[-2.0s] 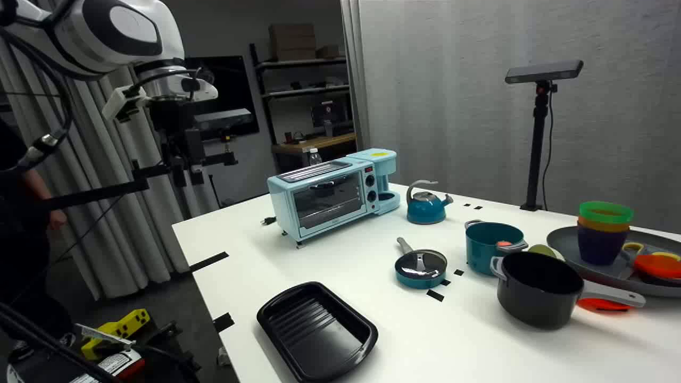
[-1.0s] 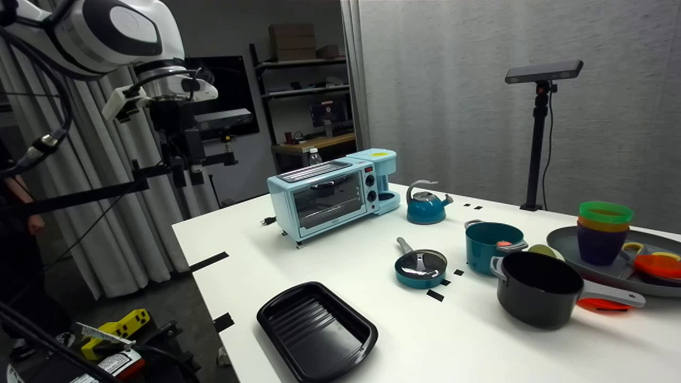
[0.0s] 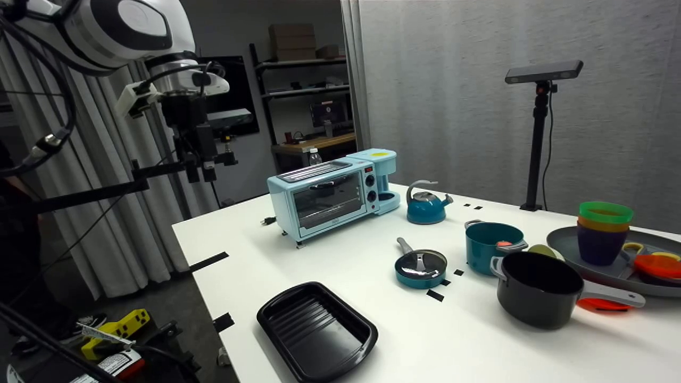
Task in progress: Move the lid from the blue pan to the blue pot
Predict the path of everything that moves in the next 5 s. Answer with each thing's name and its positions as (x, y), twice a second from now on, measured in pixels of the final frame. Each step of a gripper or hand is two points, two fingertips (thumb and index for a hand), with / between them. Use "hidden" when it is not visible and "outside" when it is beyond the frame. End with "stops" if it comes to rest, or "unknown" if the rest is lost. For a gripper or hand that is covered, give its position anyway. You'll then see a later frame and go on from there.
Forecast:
gripper: (212, 179)/(196, 180) (244, 172)/(231, 171) (251, 167)/(239, 166) (264, 169)/(251, 171) (317, 171)/(293, 175) (361, 165)/(323, 172) (366, 165)/(327, 172) (383, 174)/(344, 181) (403, 197)/(366, 201) (422, 222)/(385, 224) (436, 236)/(399, 238)

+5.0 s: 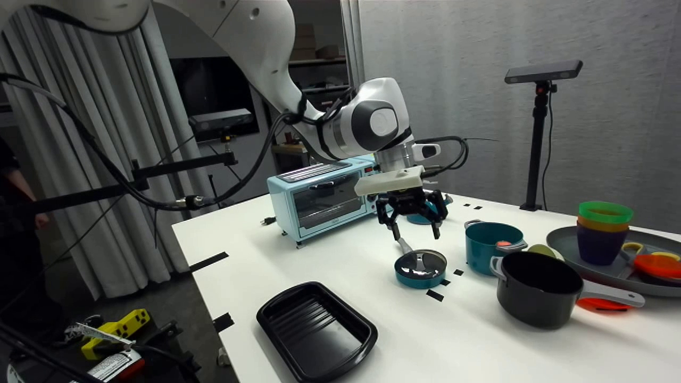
glass lid with grey handle: (420, 264) (420, 264) (420, 264) (420, 264) (420, 264) (422, 264) (426, 257) (420, 243) (416, 234) (419, 221) (434, 210)
human hand: (48, 221)/(41, 229) (43, 222)/(36, 230) (36, 224)/(30, 231) (31, 224)/(26, 232) outside outside outside outside (31, 222)/(26, 227) (40, 225)/(33, 233) (37, 227)/(30, 237)
gripper: (436, 236)/(399, 238) (441, 244)/(405, 246) (441, 250)/(405, 251) (442, 252)/(407, 253) (440, 259)/(405, 259) (433, 257)/(416, 257) (428, 251)/(421, 251) (422, 235)/(415, 235) (419, 227)/(412, 228) (421, 212)/(414, 213) (437, 198)/(430, 198)

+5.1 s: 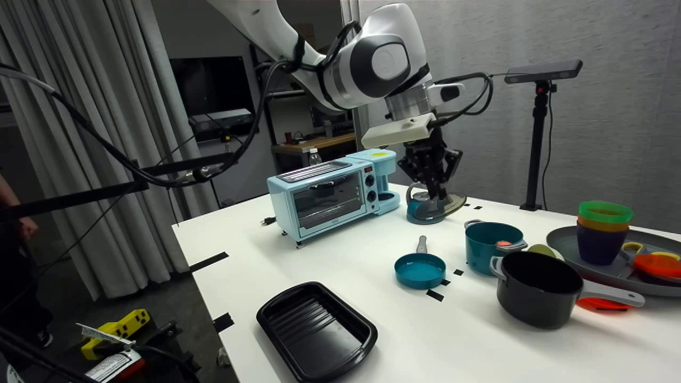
glass lid with grey handle: (438, 207) (462, 212) (469, 212) (467, 209) (465, 207) (467, 205) (467, 205) (469, 207) (472, 209) (489, 208) (486, 205)
gripper: (443, 198)/(436, 198) (468, 203)/(460, 202) (480, 203)/(473, 200) (475, 202)/(469, 199) (472, 199)/(466, 195) (473, 198)/(468, 195) (474, 197)/(468, 194) (473, 198)/(467, 195) (479, 201)/(473, 198) (499, 202)/(493, 199) (494, 199)/(488, 197)

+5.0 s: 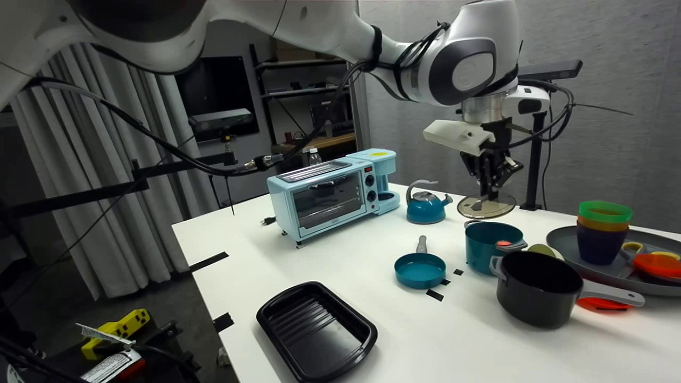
glass lid with grey handle: (486, 205) (489, 204) (492, 205) (497, 219) (497, 229) stops
gripper: (494, 199)/(488, 197) (493, 198)/(487, 195) (499, 197)/(493, 194) (505, 215)/(499, 212) (504, 224)/(498, 221) (501, 225)/(494, 223) (508, 228)/(486, 218) (517, 223)/(481, 208) (521, 207)/(484, 194) (513, 197)/(477, 185) (492, 195)/(456, 186)

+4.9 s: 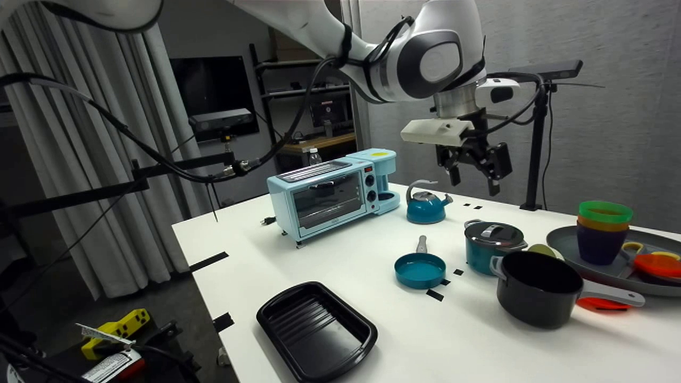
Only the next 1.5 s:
gripper: (495, 194)/(459, 185) (469, 200)/(434, 191) (435, 206)/(403, 197) (421, 200)/(389, 191)

